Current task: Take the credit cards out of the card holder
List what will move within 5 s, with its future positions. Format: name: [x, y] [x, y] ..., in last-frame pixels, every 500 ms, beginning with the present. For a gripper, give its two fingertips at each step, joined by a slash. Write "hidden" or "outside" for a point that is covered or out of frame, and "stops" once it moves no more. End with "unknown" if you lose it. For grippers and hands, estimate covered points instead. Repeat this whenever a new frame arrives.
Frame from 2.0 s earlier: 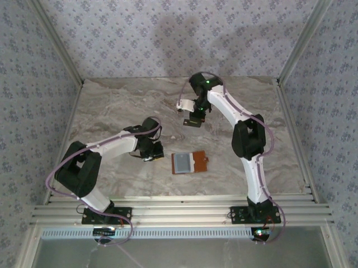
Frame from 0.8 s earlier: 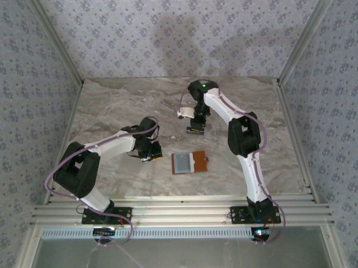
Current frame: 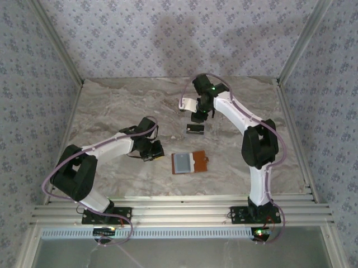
robot's left gripper: [160, 157]/[162, 156] [168, 157]/[169, 156] [172, 161]/[172, 160] [173, 162]/[173, 162] [173, 162]/[173, 162] [173, 162]/[173, 162] [173, 163]/[174, 162] [173, 163]/[174, 162] [173, 163]/[173, 163] [172, 161]/[173, 161] [177, 161]/[177, 161]
robot's right gripper: [195, 119]/[196, 114] [194, 126]/[197, 123] [185, 147]/[187, 147] [181, 155]/[184, 155] [177, 163]/[180, 164] [179, 165]/[186, 165] [185, 162]/[196, 161] [194, 162]/[205, 160] [201, 162]/[212, 160] [204, 161]/[213, 160] [193, 160]/[199, 160]

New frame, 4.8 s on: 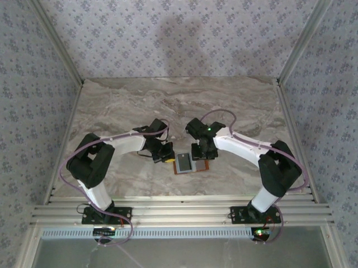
robot's right gripper: [197, 158]/[206, 158] [186, 159]/[191, 159] [184, 160]/[188, 161] [186, 161]/[191, 161] [188, 160]/[192, 160] [187, 160]/[191, 161] [187, 161]/[190, 162] [189, 161]/[190, 162] [194, 159]/[194, 160] [189, 157]/[191, 158] [190, 159]/[190, 159]

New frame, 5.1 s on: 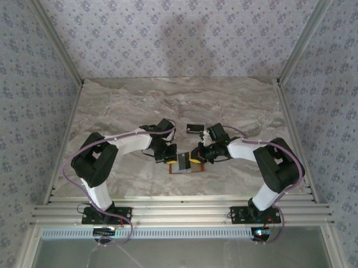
black credit card: [184, 161] [183, 162] [183, 162] [183, 163] [189, 161] [195, 151] [200, 138] [205, 127] [199, 127] [196, 127] [196, 129]
robot's right gripper: [190, 159]/[190, 159] [190, 159]/[190, 159] [188, 161]/[189, 161] [187, 162]/[188, 162] [192, 160]/[193, 160] [198, 153]/[199, 153] [205, 134]/[205, 134] [208, 126]/[208, 126] [199, 123]/[199, 123] [198, 124]/[198, 124] [198, 129]/[198, 127]

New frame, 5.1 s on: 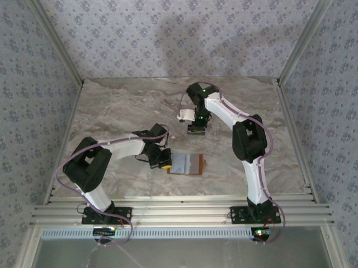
brown leather card holder: [185, 164] [185, 164] [186, 164] [186, 164] [186, 164] [186, 164] [186, 164] [186, 164] [186, 164] [191, 161] [192, 160]
robot's left gripper: [169, 167]/[170, 167] [169, 166]/[170, 166] [171, 167]/[171, 167] [171, 167]/[171, 167] [169, 157]/[169, 157] [161, 154]/[162, 153] [160, 155]/[160, 155] [160, 156]/[160, 156] [160, 156]/[161, 156] [163, 154]/[163, 154] [165, 155]/[166, 155]
robot's right gripper: [198, 129]/[198, 126] [198, 123]/[198, 119] [194, 120]/[196, 115] [193, 127]/[195, 125] [186, 151]/[188, 151] [175, 163]/[179, 163] [170, 165]/[174, 166] [171, 166]/[176, 167] [174, 166]/[180, 167] [185, 167]/[193, 166] [190, 164]/[199, 163]

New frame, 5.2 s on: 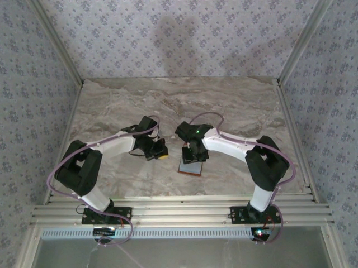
brown leather card holder: [192, 159] [192, 160] [194, 163] [191, 169] stops
robot's left gripper: [167, 156]/[168, 156] [179, 168]/[180, 168] [179, 168]/[180, 168] [175, 170]/[175, 170] stops
robot's right gripper: [189, 162]/[197, 160] [187, 156]/[197, 155] [188, 165]/[200, 165] [183, 169]/[195, 171] [182, 164]/[193, 166] [178, 165]/[185, 166] [175, 167]/[180, 168] [179, 170]/[182, 171] [180, 171]/[185, 171] [185, 167]/[195, 167] [195, 166]/[203, 166]

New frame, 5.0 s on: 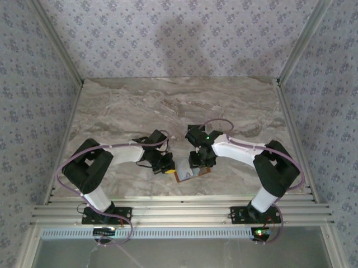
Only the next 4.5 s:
white credit card: [184, 170] [181, 166] [179, 165] [179, 165] [179, 165] [180, 165] stops
robot's left gripper: [173, 171]/[174, 171] [171, 165]/[171, 165] [169, 161]/[169, 161] [174, 161]/[174, 161] [174, 164]/[175, 163] stops
robot's right gripper: [195, 166]/[203, 166] [200, 169]/[206, 169] [197, 165]/[204, 165] [184, 161]/[188, 162] [181, 162]/[185, 163] [184, 163]/[187, 163] [186, 163]/[189, 163] [185, 163]/[187, 164] [185, 163]/[186, 164] [189, 162]/[189, 162]

